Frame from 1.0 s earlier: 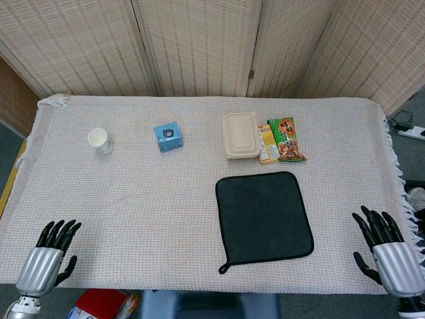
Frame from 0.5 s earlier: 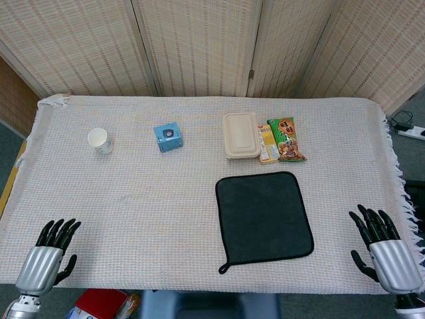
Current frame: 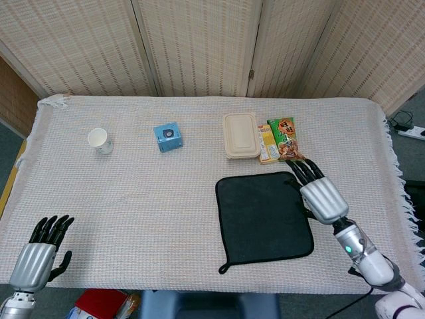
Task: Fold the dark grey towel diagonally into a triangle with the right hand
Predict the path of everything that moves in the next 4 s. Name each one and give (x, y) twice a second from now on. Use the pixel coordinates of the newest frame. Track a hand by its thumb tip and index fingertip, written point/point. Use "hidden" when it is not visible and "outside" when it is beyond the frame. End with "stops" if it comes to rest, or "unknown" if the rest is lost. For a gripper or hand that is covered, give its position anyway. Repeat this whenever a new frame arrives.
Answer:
dark grey towel with yellow underside: (264, 218) (264, 218) (264, 218) (264, 218) (266, 220) (271, 224) (277, 228) stops
left robot hand: (69, 252)/(73, 219) (52, 249)/(52, 215) (44, 251)/(42, 216) (44, 250)/(41, 215) (47, 251)/(46, 216) (54, 253)/(54, 218) (61, 254)/(63, 220) stops
right robot hand: (287, 182)/(287, 161) (222, 166)/(221, 149) (212, 173)/(209, 155) (216, 175)/(211, 158) (230, 182)/(224, 165) (260, 203)/(253, 185) (290, 228)/(282, 209) (302, 237)/(294, 215) (315, 244)/(305, 212)

